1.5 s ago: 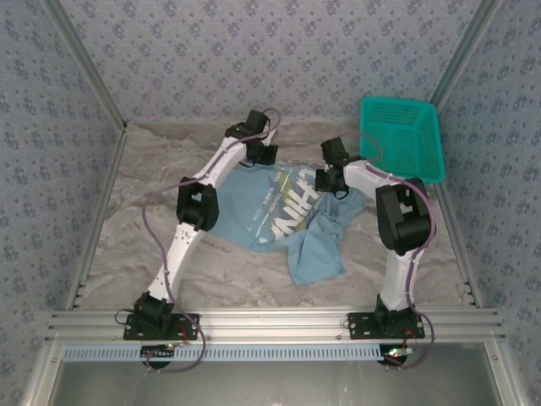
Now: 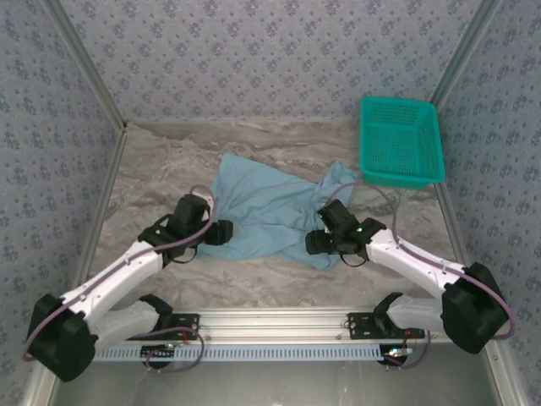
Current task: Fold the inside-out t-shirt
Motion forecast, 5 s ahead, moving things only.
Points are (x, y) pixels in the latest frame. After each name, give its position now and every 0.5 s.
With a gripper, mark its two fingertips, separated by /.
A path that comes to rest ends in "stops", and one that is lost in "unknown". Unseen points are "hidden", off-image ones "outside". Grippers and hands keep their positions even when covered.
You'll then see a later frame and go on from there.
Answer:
robot's left gripper: (210, 225)/(229, 227) (293, 232)/(305, 247) (318, 237)/(320, 240) (297, 206)/(297, 206) (286, 214)/(286, 214) (286, 214)/(286, 214) (286, 214)/(286, 214) (272, 206)/(272, 206) (258, 212)/(274, 218) (283, 228)/(293, 237) (268, 223)/(268, 223)
robot's right gripper: (312, 244)/(332, 242) (339, 237)/(357, 242) (348, 233)/(352, 234) (349, 219)/(349, 219) (329, 227)/(340, 227) (301, 246)/(308, 240) (301, 245)/(312, 238) (303, 230)/(303, 229) (301, 215)/(301, 215) (303, 213)/(303, 213) (322, 212)/(322, 212)

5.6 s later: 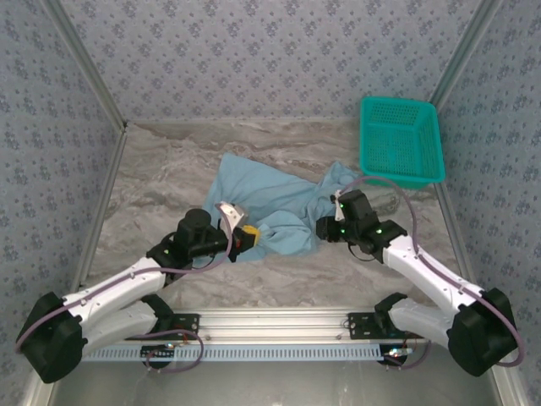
robot's left gripper: (259, 233)/(259, 233) (261, 236)/(261, 236) (261, 237)/(261, 237) (261, 237)/(261, 237) (259, 236)/(259, 236) (248, 231)/(253, 236) (258, 230)/(268, 239) (253, 236)/(267, 248) (254, 236)/(265, 244) (256, 240)/(256, 240) (245, 221)/(245, 221)
robot's right gripper: (318, 227)/(328, 227) (295, 229)/(311, 222) (293, 229)/(306, 223) (285, 234)/(298, 226) (289, 234)/(289, 234) (291, 215)/(291, 215) (289, 211)/(290, 211) (291, 210)/(291, 210) (292, 211)/(293, 211) (297, 210)/(297, 210) (311, 218)/(313, 218)

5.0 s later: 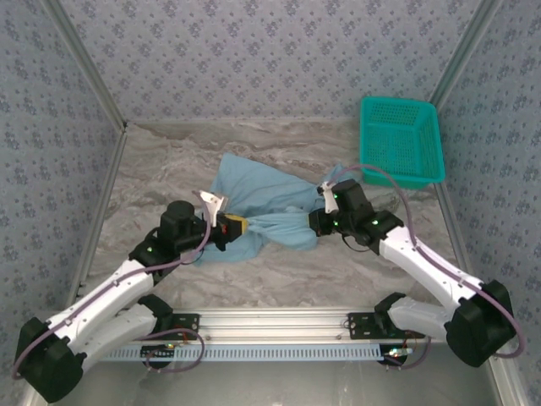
robot's right gripper: (311, 219)/(313, 218) (291, 226)/(298, 222) (280, 231)/(290, 223) (280, 216)/(282, 215) (280, 209)/(280, 209) (288, 211)/(295, 210) (280, 228)/(288, 224) (272, 229)/(283, 229) (279, 227)/(279, 227) (290, 221)/(290, 221) (303, 209)/(308, 209)

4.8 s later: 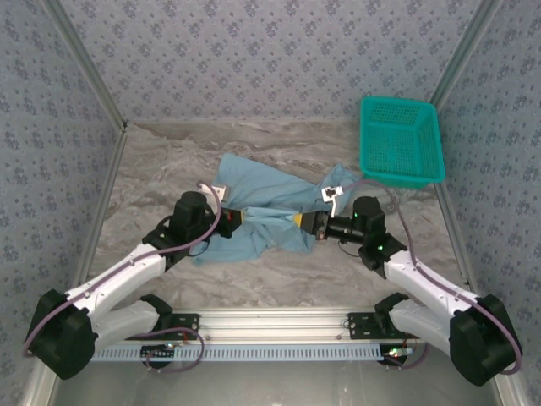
robot's left gripper: (242, 213)/(242, 213) (253, 214)/(253, 214) (253, 216)/(253, 216) (253, 216)/(253, 216) (253, 216)/(253, 216) (248, 215)/(248, 215) (239, 201)/(245, 201) (248, 208)/(259, 215) (274, 207)/(279, 215) (278, 212)/(281, 217) (280, 216)/(280, 216)
robot's right gripper: (294, 218)/(295, 218) (301, 224)/(308, 222) (286, 226)/(298, 219) (281, 230)/(299, 216) (279, 236)/(294, 221) (291, 215)/(292, 215) (279, 214)/(279, 214) (278, 211)/(278, 211) (282, 217)/(283, 217) (283, 218)/(283, 218) (286, 216)/(286, 215)

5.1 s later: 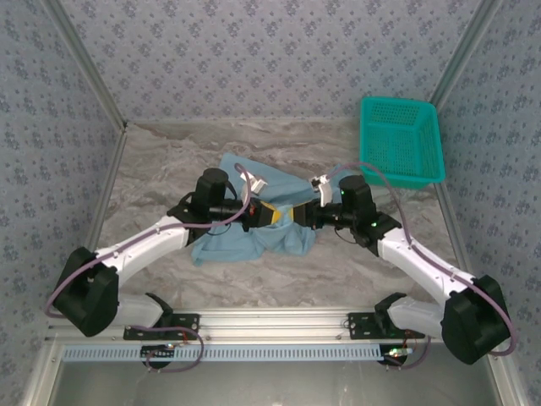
robot's left gripper: (280, 215)/(280, 215) (288, 201)/(288, 201) (288, 209)/(288, 209) (268, 201)/(277, 210) (258, 215)/(270, 227) (271, 210)/(271, 210) (265, 199)/(265, 199) (271, 201)/(271, 201) (271, 199)/(271, 199) (273, 197)/(273, 197) (276, 202)/(276, 202)
robot's right gripper: (289, 212)/(293, 210) (302, 216)/(314, 206) (285, 220)/(293, 208) (295, 210)/(295, 209) (297, 209)/(298, 208) (300, 214)/(301, 214) (325, 197)/(335, 195) (294, 201)/(306, 201) (291, 205)/(291, 205) (333, 198)/(335, 198) (333, 213)/(341, 212)

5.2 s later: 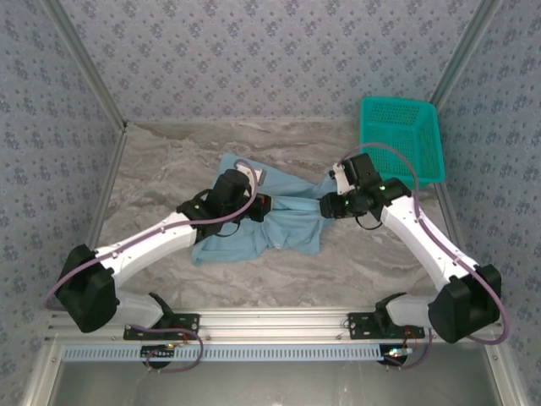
robot's left gripper: (269, 201)/(269, 201) (260, 208)/(260, 208) (259, 210)/(259, 210) (247, 236)/(248, 236) (248, 243)/(248, 243) (248, 242)/(249, 242) (249, 242)/(249, 242) (249, 242)/(249, 242) (244, 222)/(253, 221) (218, 210)/(233, 207) (194, 234)/(213, 231)
robot's right gripper: (324, 209)/(335, 208) (306, 196)/(319, 196) (294, 215)/(305, 213) (300, 250)/(308, 247) (281, 224)/(295, 215) (274, 222)/(281, 214) (273, 218)/(276, 215) (275, 213)/(275, 213) (298, 219)/(298, 218) (321, 202)/(321, 202) (334, 192)/(335, 192)

